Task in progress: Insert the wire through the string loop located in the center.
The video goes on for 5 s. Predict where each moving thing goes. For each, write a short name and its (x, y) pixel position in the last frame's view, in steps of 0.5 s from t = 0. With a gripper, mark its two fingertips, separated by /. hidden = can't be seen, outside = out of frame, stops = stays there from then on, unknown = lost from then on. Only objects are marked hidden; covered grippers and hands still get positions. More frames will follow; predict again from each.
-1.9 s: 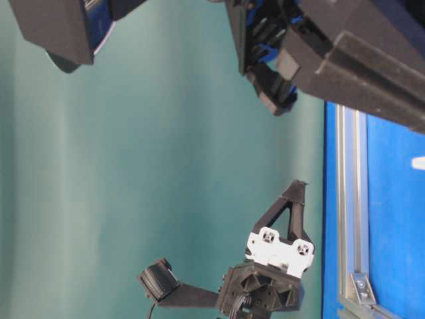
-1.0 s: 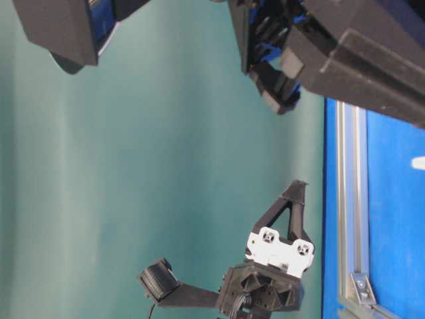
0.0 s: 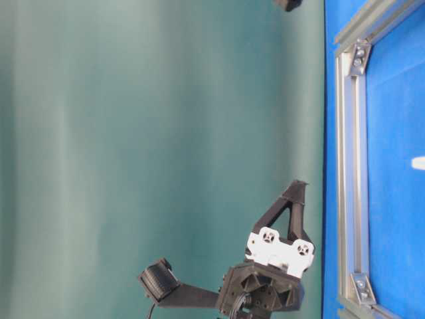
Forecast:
black wire with USB plug: hidden hidden (420, 88) (420, 89) (420, 89) (420, 89) (420, 89) (420, 98) (420, 106) hidden hidden
right gripper: outside outside (414, 56)/(419, 51) (414, 57)/(419, 52) (414, 57)/(419, 52) (414, 57)/(419, 52) (414, 57)/(419, 52) (415, 88)/(421, 82) (417, 118)/(422, 113) (421, 142)/(424, 138) (424, 158)/(424, 154)

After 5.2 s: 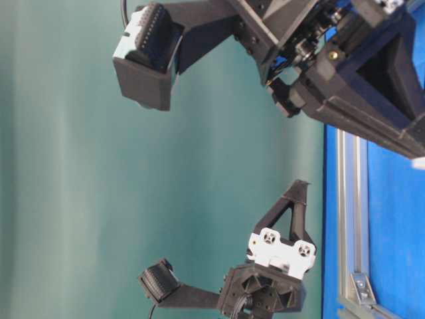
left gripper: (304, 181)/(300, 181) (323, 179)/(318, 178) (392, 191)/(384, 187) (424, 206)/(420, 202) (424, 219)/(421, 202) (424, 221)/(423, 202) (424, 222)/(424, 201) (424, 223)/(424, 201) (424, 223)/(424, 201) (424, 221)/(424, 201) (424, 211)/(424, 204)

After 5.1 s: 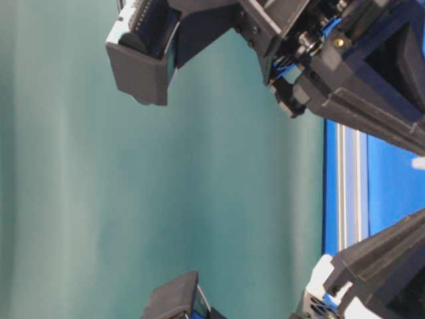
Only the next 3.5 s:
left gripper: (424, 209)/(424, 205) (424, 211)/(424, 207) (424, 242)/(424, 239) outside outside outside outside outside
right gripper: (424, 156)/(424, 152) (417, 159)/(424, 126) (419, 158)/(424, 120) (405, 155)/(424, 113) (392, 152)/(424, 108) (387, 151)/(424, 106) (388, 149)/(424, 103) (390, 147)/(424, 101)

